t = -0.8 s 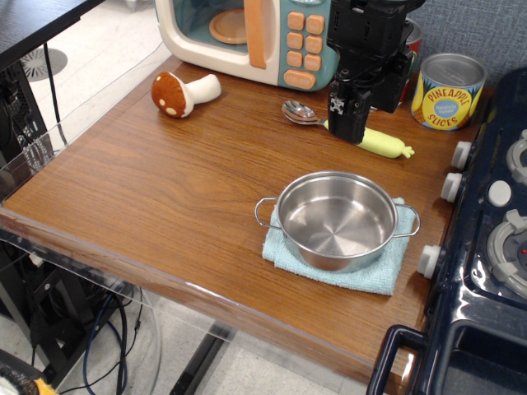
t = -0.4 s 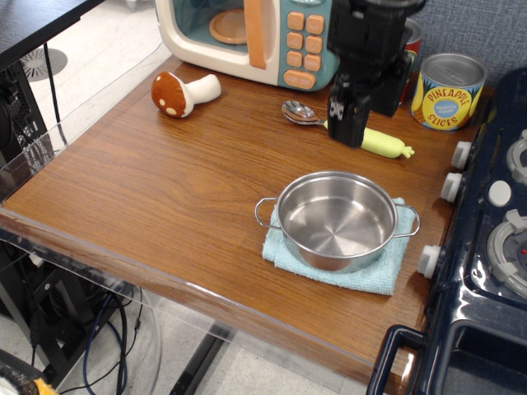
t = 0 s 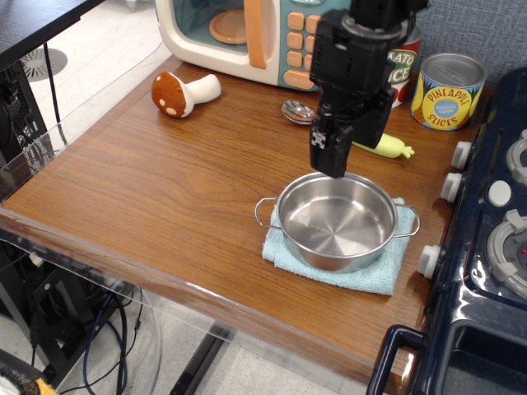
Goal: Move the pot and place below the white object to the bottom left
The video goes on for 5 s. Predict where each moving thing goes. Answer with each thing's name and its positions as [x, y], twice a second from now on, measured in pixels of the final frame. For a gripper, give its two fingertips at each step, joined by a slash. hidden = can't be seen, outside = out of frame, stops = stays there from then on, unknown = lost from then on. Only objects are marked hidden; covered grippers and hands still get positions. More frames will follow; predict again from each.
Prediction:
small steel pot: [337, 221] [337, 221] [337, 221] [337, 221] [344, 219] [331, 215] [287, 193] [192, 146] [136, 135] [107, 136] [98, 139]
black robot gripper: [329, 174]/[367, 145] [300, 217]/[348, 183] [286, 249]/[334, 215] [293, 265]/[330, 238] [302, 270]/[322, 249] [287, 258]/[303, 241] [243, 233]/[257, 218] [158, 192]/[170, 177] [115, 176]/[125, 161] [92, 175]/[101, 160] [87, 186]/[97, 168]

